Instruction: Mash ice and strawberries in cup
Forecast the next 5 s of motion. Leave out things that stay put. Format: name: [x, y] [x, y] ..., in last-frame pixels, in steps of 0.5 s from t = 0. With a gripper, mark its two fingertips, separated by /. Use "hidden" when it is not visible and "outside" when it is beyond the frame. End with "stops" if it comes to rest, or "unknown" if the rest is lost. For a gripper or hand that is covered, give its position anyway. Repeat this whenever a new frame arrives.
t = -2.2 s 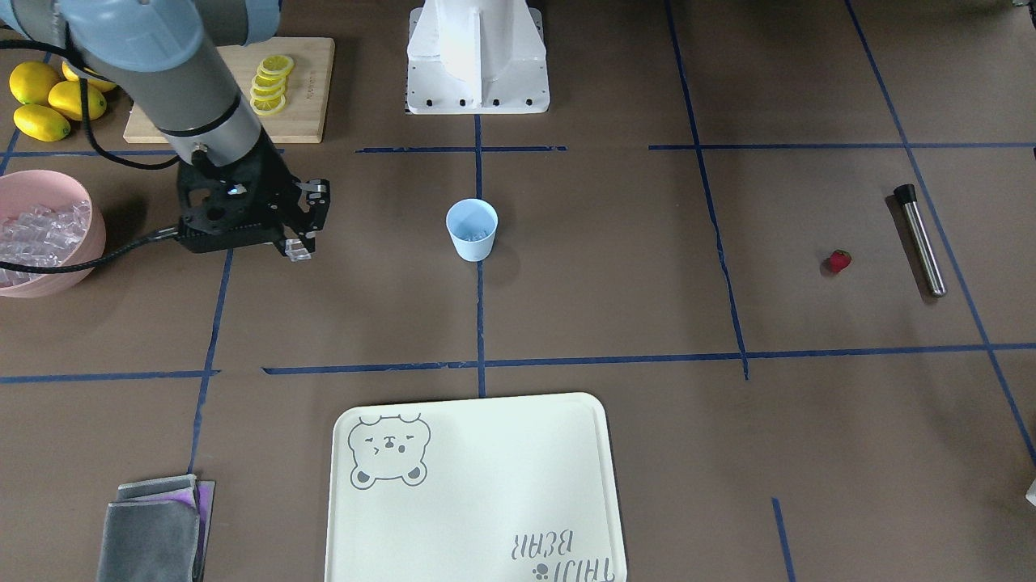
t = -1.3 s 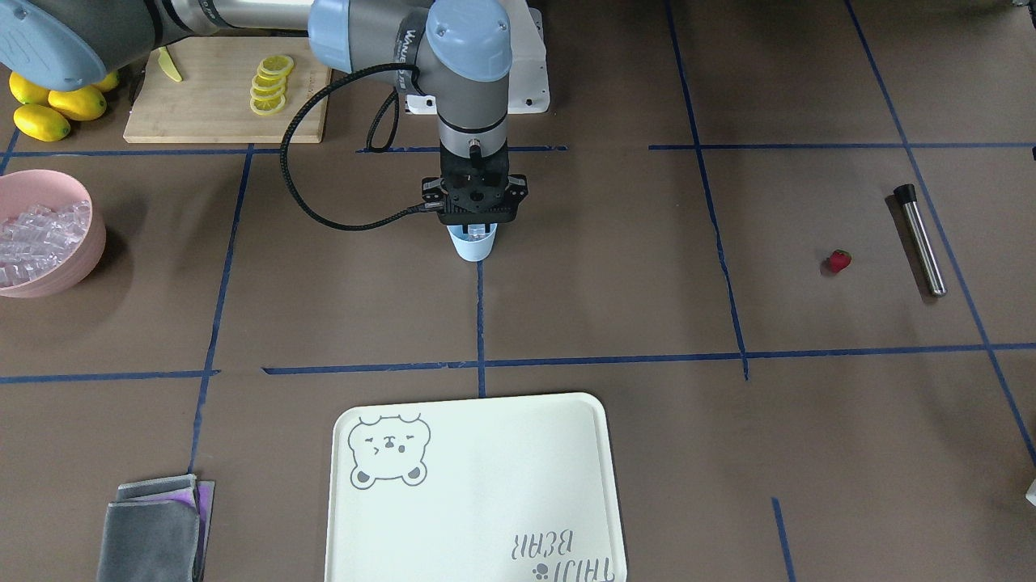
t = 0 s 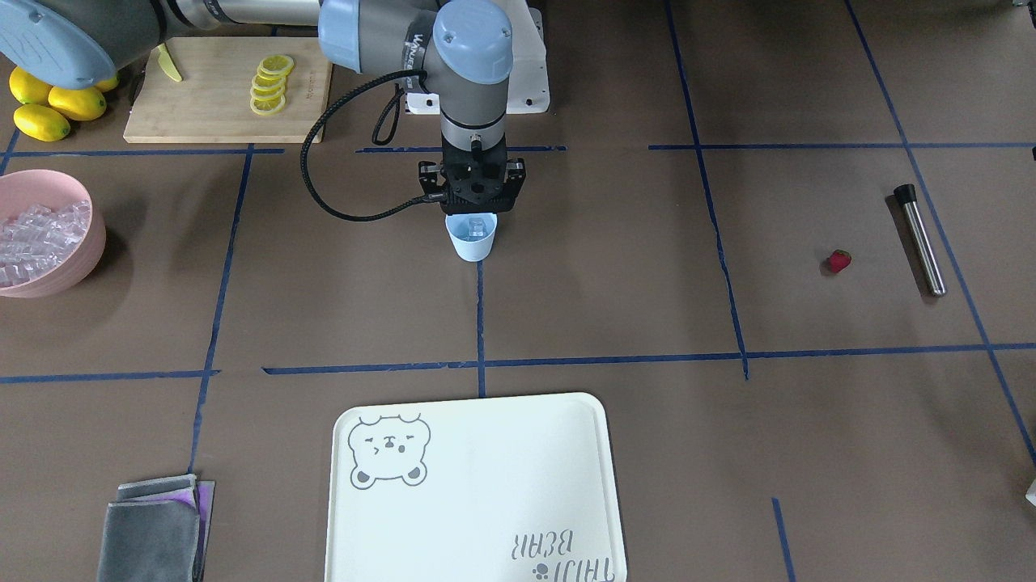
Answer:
robot's left gripper: outside outside outside outside outside outside outside/[1027, 188] [987, 217]/[930, 206] [922, 231]/[868, 224] [876, 246]/[826, 239] [859, 259]/[816, 253]
robot's right gripper: [496, 210]/[448, 212] [444, 260]/[376, 261] [249, 327]/[169, 336] [34, 337]/outside outside outside outside stops

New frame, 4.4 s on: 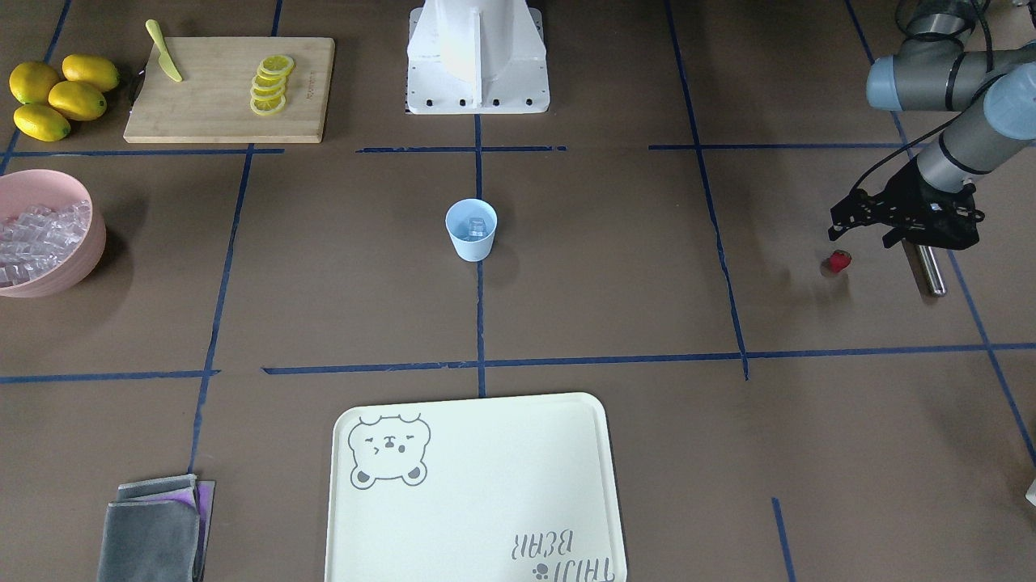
red strawberry: [837, 260] [837, 260] [837, 260] [829, 260] [790, 261] [750, 262] [649, 245] [542, 227] [493, 210] [471, 207] [469, 216]
robot's left gripper: [884, 243]/[834, 236] [861, 256]/[815, 250] [857, 262]/[818, 256] [848, 262]/[825, 259] [833, 263]/[815, 260] [765, 262]/[745, 260] [612, 231]/[591, 231] [521, 222]/[500, 225] [486, 203]/[467, 205] [481, 195]/[459, 198] [497, 194]/[448, 199]

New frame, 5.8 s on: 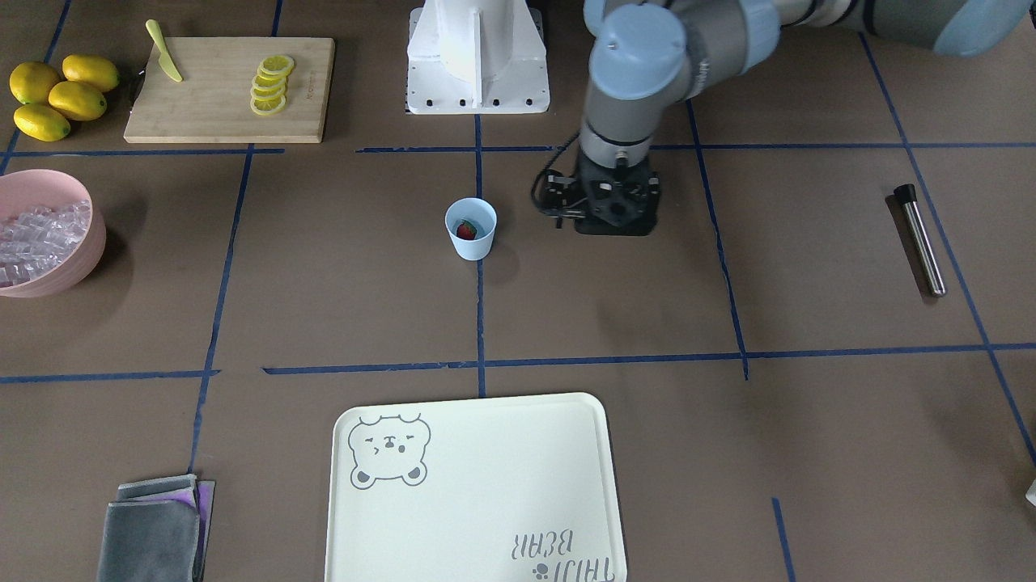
steel muddler with black tip: [919, 239] [919, 239] [919, 239] [919, 239] [919, 239] [919, 239] [919, 240] [918, 240] [910, 244] [847, 269] [785, 294]
robot's left gripper: [680, 233]/[618, 227] [884, 251]/[816, 246] [986, 239]/[919, 231] [1002, 264]/[942, 255] [1003, 283]/[950, 278] [981, 283]/[931, 279] [961, 276]/[911, 272] [947, 277]/[912, 273] [932, 279]/[916, 277] [902, 298]/[885, 290] [823, 330]/[805, 314]

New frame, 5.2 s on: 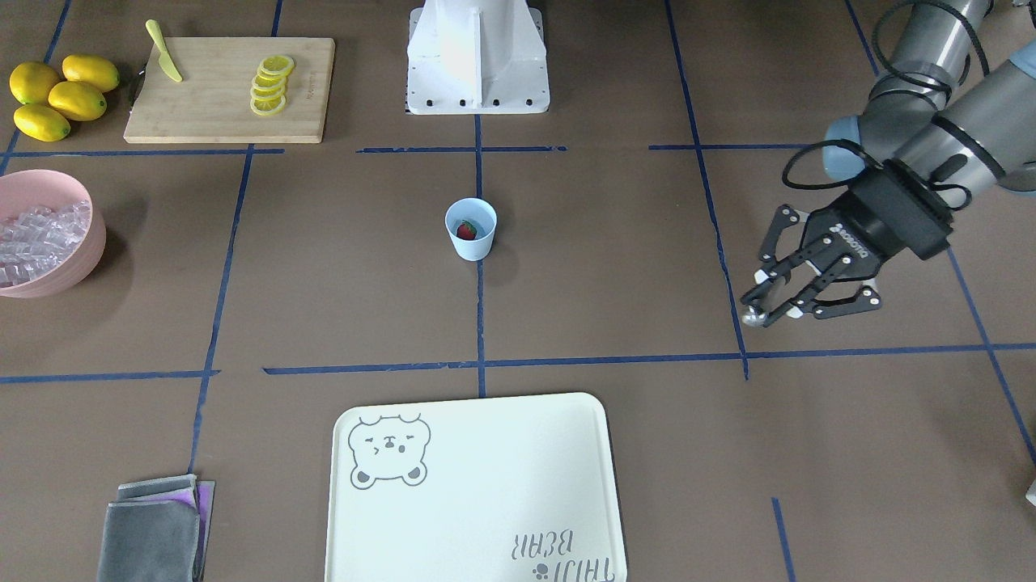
steel muddler with black tip: [759, 304] [682, 276] [606, 249] [561, 233] [551, 231] [542, 228] [529, 222] [510, 211] [491, 200] [478, 190] [471, 184]
robot's left gripper: [765, 324]/[748, 305] [622, 276]/[609, 255] [557, 232]/[547, 210] [529, 220]/[518, 199] [520, 218]/[509, 196] [518, 217]/[507, 195] [517, 216]/[506, 195] [500, 207]/[490, 186] [468, 187]/[459, 167] [465, 180]/[458, 161] [457, 171]/[450, 152]

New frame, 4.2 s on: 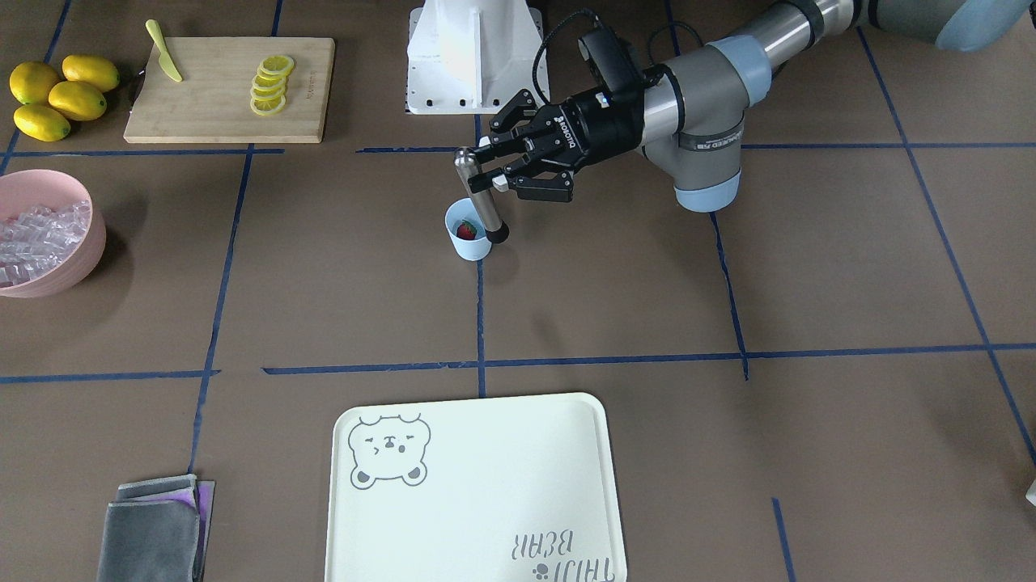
steel muddler with black tip: [482, 196] [474, 186] [471, 187] [471, 193] [468, 190] [464, 186] [460, 182] [472, 168] [486, 151] [525, 148] [626, 178]
robot's left gripper: [465, 184]/[458, 165] [462, 176]/[455, 157] [455, 169]/[448, 151] [458, 182]/[451, 164] [457, 186]/[450, 169] [453, 181]/[446, 164] [451, 176]/[443, 158] [428, 143]/[418, 124] [433, 123]/[420, 106] [495, 159]/[479, 145] [623, 207]/[604, 197]

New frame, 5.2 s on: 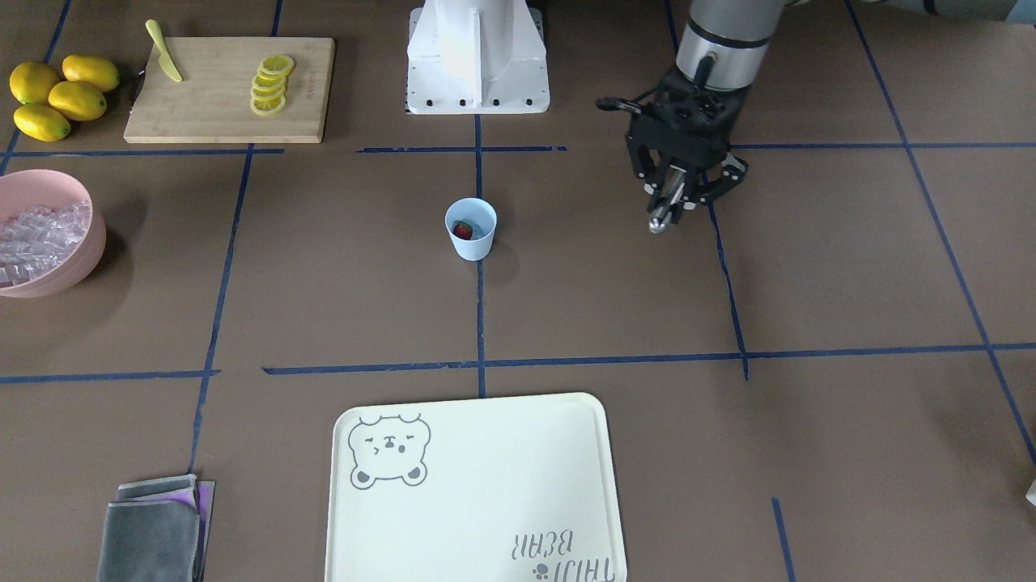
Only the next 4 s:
steel muddler with black tip: [667, 191] [782, 201] [894, 212] [904, 231] [911, 244] stops
robot's left gripper: [679, 220]/[659, 212] [830, 254]/[808, 251] [910, 256]/[890, 256] [928, 273]/[910, 274] [933, 281]/[916, 282] [950, 279]/[908, 278] outside/[1001, 243] outside outside

